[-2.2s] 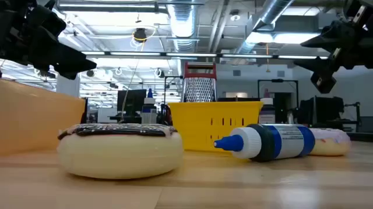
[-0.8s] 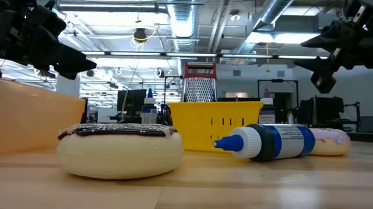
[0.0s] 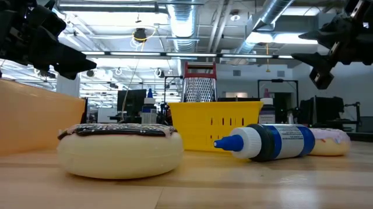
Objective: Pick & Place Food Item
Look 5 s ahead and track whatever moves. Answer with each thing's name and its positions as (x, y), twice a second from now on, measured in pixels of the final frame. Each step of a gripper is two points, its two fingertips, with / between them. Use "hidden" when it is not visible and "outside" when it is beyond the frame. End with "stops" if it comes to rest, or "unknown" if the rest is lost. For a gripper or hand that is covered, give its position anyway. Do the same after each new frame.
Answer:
robot's left gripper: (96, 66)/(86, 60) (96, 66)/(86, 60) (100, 44)/(90, 36) (100, 24)/(91, 11) (100, 29)/(91, 17) (100, 28)/(91, 15) outside (111, 2)/outside (113, 23)/(117, 25) (108, 13)/(111, 14) (108, 9)/(110, 9)
robot's right gripper: (298, 39)/(291, 55) (298, 48)/(292, 64) (298, 48)/(292, 63) (302, 45)/(295, 62) (293, 47)/(289, 62) (283, 54)/(283, 67) (292, 15)/(284, 31) outside (276, 29)/(278, 37) (289, 58)/(295, 70) (296, 83)/(304, 92)

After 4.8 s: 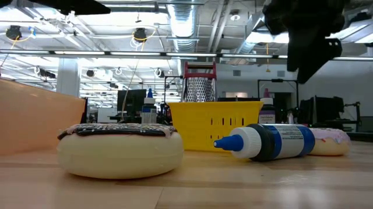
lavender frosted donut: (325, 142) (325, 142) (325, 142) (326, 142) (326, 143) (321, 137) (292, 106) (264, 75) (240, 54) (234, 70) (228, 86)
robot's right gripper: (290, 74)/(299, 84) (300, 96)/(305, 104) (313, 131)/(316, 133) (303, 131)/(308, 132) (305, 132)/(310, 133) (311, 152)/(314, 148) (307, 149)/(308, 147) (281, 94)/(282, 96) (229, 66)/(231, 69) (221, 93)/(222, 95) (221, 96)/(223, 98)

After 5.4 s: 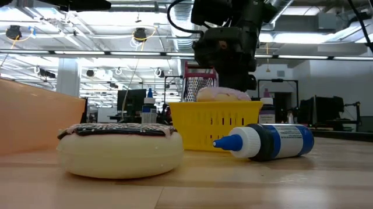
lavender frosted donut: (223, 99) (222, 109) (222, 115) (221, 119) stops
robot's left gripper: (110, 6)/(111, 5) (110, 6)/(111, 5) (110, 6)/(111, 5) (110, 6)/(111, 5) (110, 6)/(111, 5) (112, 9)/(110, 7) (127, 37)/(122, 35) (119, 76)/(106, 69) (122, 113)/(108, 112) (127, 120)/(114, 120) (130, 122)/(117, 123)
robot's right gripper: (223, 110)/(224, 112) (222, 113)/(223, 115) (220, 112)/(225, 117) (223, 115)/(230, 119) (212, 101)/(219, 107) (189, 74)/(193, 85) (235, 92)/(233, 98) (287, 81)/(275, 90) (309, 42)/(296, 53) (312, 23)/(300, 37) (313, 25)/(301, 37)

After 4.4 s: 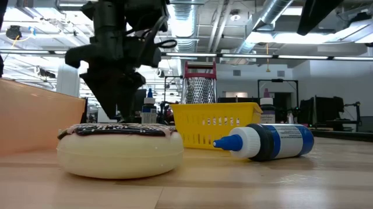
lavender frosted donut: (221, 121) (221, 121) (221, 121) (221, 121) (221, 121) (221, 121) (221, 121) (221, 121) (221, 121) (220, 124) (217, 130)
pink frosted donut: hidden hidden hidden hidden hidden (144, 111) (182, 81) (199, 85) (217, 88) (225, 96) (224, 107)
robot's left gripper: (127, 118)/(113, 118) (130, 122)/(117, 123) (127, 124)/(115, 124) (123, 138)/(109, 139) (134, 132)/(126, 134) (148, 105)/(147, 105) (193, 79)/(193, 78) (221, 80)/(221, 80) (226, 90)/(224, 90) (229, 97)/(225, 98) (224, 99)/(221, 102)
robot's right gripper: (312, 23)/(299, 36) (313, 25)/(301, 37) (314, 25)/(302, 38) (324, 22)/(310, 36) (324, 25)/(311, 37) (325, 30)/(313, 40) (319, 33)/(310, 42) (322, 29)/(313, 37) stops

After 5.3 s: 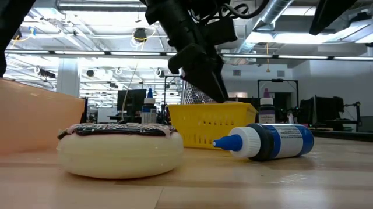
chocolate frosted donut: (120, 151) (120, 151) (120, 151) (120, 151) (120, 151) (120, 151) (120, 151) (120, 151) (120, 151) (120, 150) (134, 128)
robot's left gripper: (225, 98)/(221, 101) (192, 53)/(187, 50) (156, 45)/(137, 35) (148, 69)/(121, 55) (159, 89)/(137, 77) (159, 118)/(133, 118) (167, 126)/(142, 129) (165, 130)/(139, 133) (165, 135)/(139, 139) (163, 144)/(137, 150) (155, 133)/(147, 134)
robot's right gripper: (320, 28)/(312, 36) (323, 27)/(315, 33) (316, 23)/(310, 29) (318, 15)/(311, 24) (321, 12)/(313, 22) (323, 8)/(313, 19) (325, 7)/(315, 18) stops

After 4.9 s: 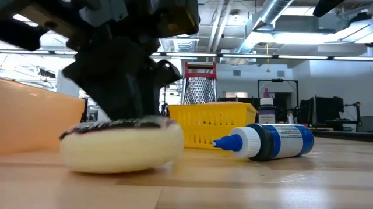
chocolate frosted donut: (122, 145) (184, 58) (206, 75) (211, 91) (213, 98) (210, 107) (210, 108) stops
robot's left gripper: (156, 141)/(145, 142) (194, 62)/(192, 61) (215, 70)/(217, 74) (211, 80)/(212, 86) (209, 82)/(212, 91) (202, 84)/(203, 94) (201, 49)/(204, 52) (163, 40)/(166, 39) (142, 17)/(144, 18) (131, 22)/(130, 26) (124, 45)/(124, 48)
robot's right gripper: (326, 5)/(316, 17) (332, 2)/(320, 15) (331, 2)/(320, 15) (329, 0)/(319, 13) (329, 0)/(319, 13) (329, 1)/(318, 14) (328, 2)/(318, 14) (316, 3)/(309, 14) (252, 36)/(255, 41) (207, 59)/(215, 62) (203, 64)/(209, 67)

